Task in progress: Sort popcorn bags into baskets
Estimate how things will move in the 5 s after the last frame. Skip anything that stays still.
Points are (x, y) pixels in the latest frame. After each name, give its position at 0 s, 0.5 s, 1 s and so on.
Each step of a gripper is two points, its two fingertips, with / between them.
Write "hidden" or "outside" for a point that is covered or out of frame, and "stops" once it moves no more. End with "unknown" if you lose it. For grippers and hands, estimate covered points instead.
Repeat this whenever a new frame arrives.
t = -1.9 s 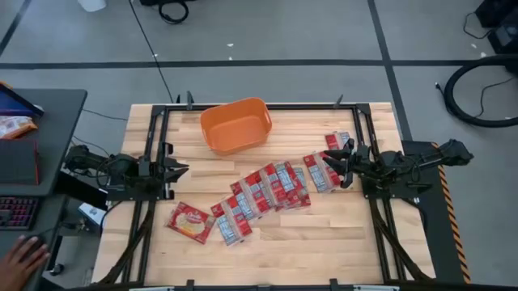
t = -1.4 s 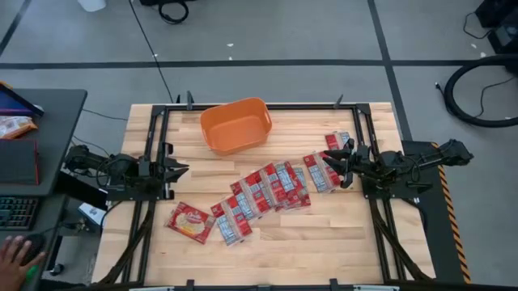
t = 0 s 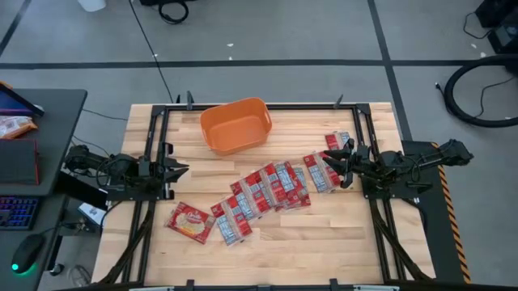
red popcorn bag with yellow picture: (191, 222) (191, 222) (191, 222) (191, 222) (191, 222) (189, 220) (188, 214) (196, 210) (212, 204) (210, 206) (209, 208)
robot's left gripper: (188, 166)/(189, 168) (192, 172)/(191, 174) (204, 217)/(203, 218) (192, 234)/(192, 236) (188, 232)/(187, 240) (182, 226)/(181, 234) (180, 228)/(180, 228) (198, 217)/(198, 217) (224, 221)/(224, 223) (217, 218)/(221, 227) (215, 219)/(217, 226)

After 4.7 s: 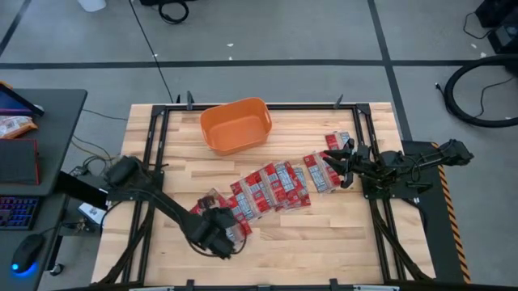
red popcorn bag with yellow picture: (210, 207) (209, 208) (204, 205) (203, 199) (221, 171) (248, 131) (248, 133) (240, 136) stops
robot's left gripper: (219, 216)/(221, 223) (215, 216)/(219, 226) (206, 212)/(210, 220) (201, 210)/(201, 211) (220, 176)/(220, 176) (240, 135)/(240, 136) (239, 141)/(240, 148) (240, 199)/(237, 208) (229, 219)/(223, 229) (237, 216)/(233, 223) (232, 220)/(231, 221)

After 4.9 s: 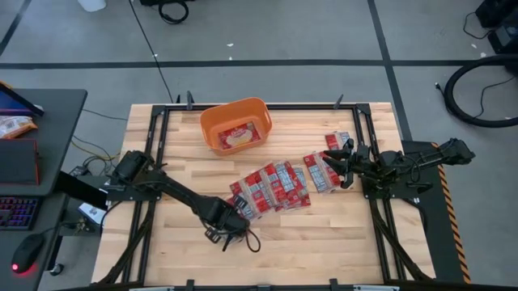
red popcorn bag with blue label: (229, 217) (231, 206) (241, 174) (237, 157) (233, 140) (231, 133) stops
robot's left gripper: (232, 220)/(232, 221) (235, 209)/(235, 209) (244, 171)/(244, 171) (238, 133)/(238, 133) (233, 119)/(234, 124) (251, 169)/(250, 176) (249, 196)/(243, 204) (242, 202)/(234, 208) (245, 195)/(238, 201) (248, 194)/(242, 199) (243, 197)/(243, 197)

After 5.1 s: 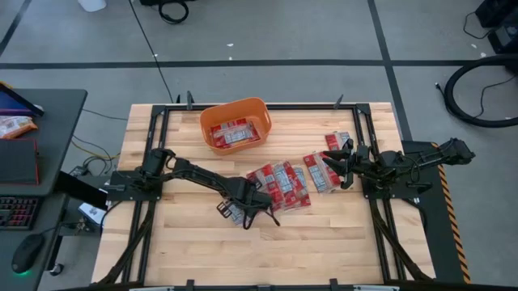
red popcorn bag with blue label: (243, 201) (243, 201) (243, 202) (243, 202) (243, 203) (244, 195) (246, 185) (254, 150) (236, 127) (231, 129) (231, 129)
robot's left gripper: (242, 197)/(241, 198) (242, 196)/(240, 197) (231, 201)/(224, 208) (230, 200)/(225, 205) (231, 205)/(230, 206) (233, 203)/(233, 203) (235, 183)/(235, 183) (240, 147)/(240, 147) (230, 122)/(230, 122) (223, 119)/(224, 121) (248, 154)/(246, 162)

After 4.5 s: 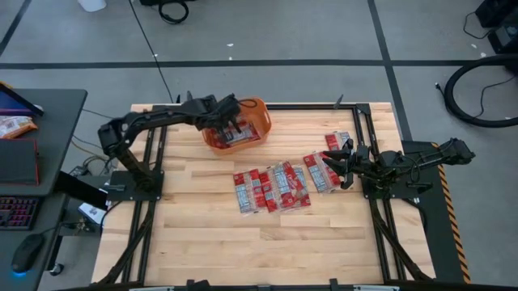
red popcorn bag with blue label: (250, 191) (250, 191) (250, 191) (250, 191) (250, 191) (245, 160) (234, 132) stops
robot's left gripper: (223, 119)/(224, 121) (248, 154)/(246, 162) (255, 186)/(249, 194) (253, 189)/(247, 195) (249, 190)/(249, 190) (250, 159)/(250, 159) (235, 118)/(235, 119) (242, 124)/(243, 128) (262, 163)/(261, 170) (271, 182)/(265, 190) (271, 185)/(265, 192)

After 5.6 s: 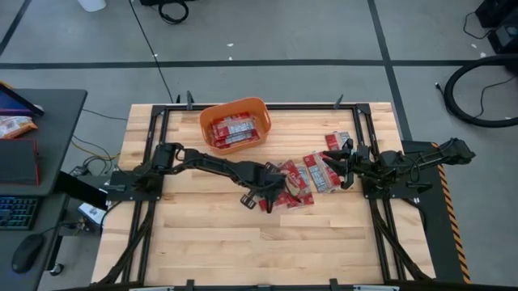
red popcorn bag with blue label: (271, 188) (262, 172) (245, 145) (238, 133) (236, 128) stops
red popcorn bag with yellow picture: (291, 183) (291, 183) (291, 183) (291, 183) (291, 183) (291, 183) (291, 183) (288, 182) (272, 170) (244, 137) (237, 132)
robot's left gripper: (266, 188)/(265, 188) (263, 177)/(263, 177) (238, 137)/(238, 137) (232, 116)/(233, 117) (253, 137)/(253, 143) (276, 171)/(272, 180) (281, 177)/(275, 187) (280, 178)/(279, 180) (266, 166)/(266, 166) (230, 129)/(230, 129) (224, 116)/(224, 117)

